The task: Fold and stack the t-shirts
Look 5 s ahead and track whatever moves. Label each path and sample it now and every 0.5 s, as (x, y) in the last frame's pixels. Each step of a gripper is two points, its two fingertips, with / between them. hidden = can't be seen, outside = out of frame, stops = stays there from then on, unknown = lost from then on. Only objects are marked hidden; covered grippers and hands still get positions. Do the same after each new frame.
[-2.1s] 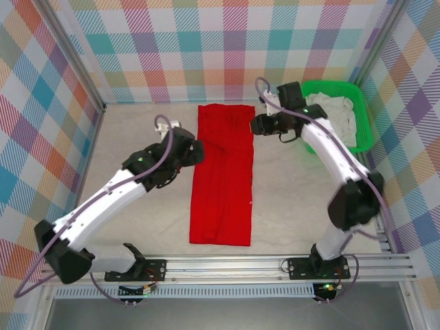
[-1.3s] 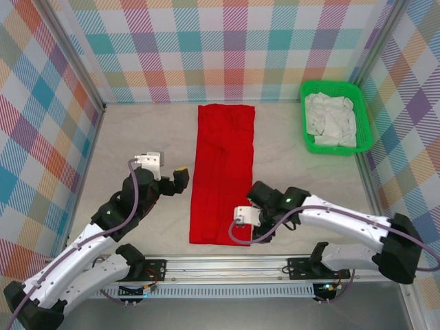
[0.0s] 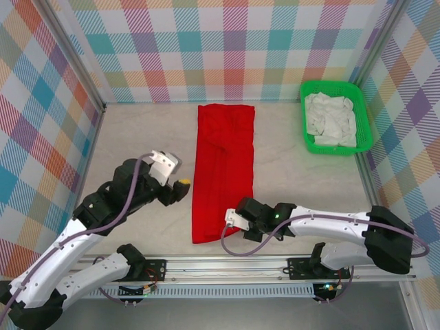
red t-shirt with teddy bear print: (223, 173) (223, 173) (223, 173) (224, 171) (225, 168) (225, 157) (225, 151) stops
robot's left gripper: (174, 169)/(189, 181) (188, 215)/(190, 230) (200, 240)/(197, 254) (203, 234)/(202, 243) (201, 229)/(201, 229) (202, 201)/(202, 201) (203, 165)/(203, 165) (204, 156)/(204, 156) (203, 152)/(206, 156) (184, 128)/(193, 134) (136, 125)/(156, 128)
robot's right gripper: (244, 226)/(244, 226) (244, 225)/(244, 224) (246, 226)/(246, 226) (246, 226)/(246, 226) (247, 225)/(247, 225) (252, 201)/(252, 201) (252, 174)/(252, 174) (250, 158)/(250, 158) (250, 159)/(251, 157) (249, 140)/(259, 132) (255, 171)/(260, 155)

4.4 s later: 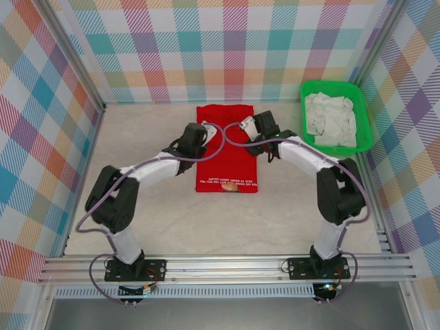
red t-shirt with teddy bear print: (226, 148) (226, 148) (226, 148) (225, 147) (224, 146) (223, 146) (224, 145) (226, 144) (229, 147) (229, 159) (226, 165)
robot's left gripper: (191, 135)/(198, 141) (136, 120)/(154, 122) (145, 128)/(168, 134) (161, 119)/(182, 129) (184, 133)/(192, 150) (194, 181)/(196, 199) (202, 178)/(203, 191) (203, 183)/(203, 187) (200, 177)/(200, 177) (199, 187)/(199, 187) (195, 187)/(195, 187)
robot's right gripper: (249, 146)/(258, 138) (254, 159)/(261, 144) (251, 191)/(251, 177) (249, 195)/(249, 184) (246, 184)/(246, 184) (245, 184)/(245, 183) (245, 184)/(245, 183) (245, 184)/(245, 183) (243, 189)/(243, 189) (245, 202)/(245, 201) (247, 200)/(247, 199)

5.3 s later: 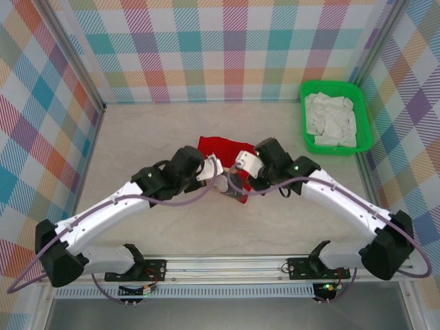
red t-shirt with teddy bear print: (225, 166) (223, 165) (223, 164) (224, 163) (224, 163) (224, 162) (224, 149) (227, 128) stops
robot's left gripper: (198, 166)/(198, 166) (203, 146)/(203, 146) (211, 140)/(211, 142) (201, 127)/(209, 138) (181, 125)/(194, 131) (199, 157)/(207, 160) (203, 152)/(211, 154) (205, 130)/(212, 132) (200, 127)/(213, 130) (175, 101)/(200, 106) (140, 158)/(166, 159)
robot's right gripper: (250, 178)/(250, 177) (250, 156)/(251, 156) (253, 154)/(253, 153) (258, 145)/(266, 142) (260, 142)/(270, 144) (245, 171)/(252, 173) (245, 158)/(248, 159) (249, 132)/(251, 133) (251, 125)/(258, 130) (260, 117)/(278, 122) (273, 169)/(293, 167)

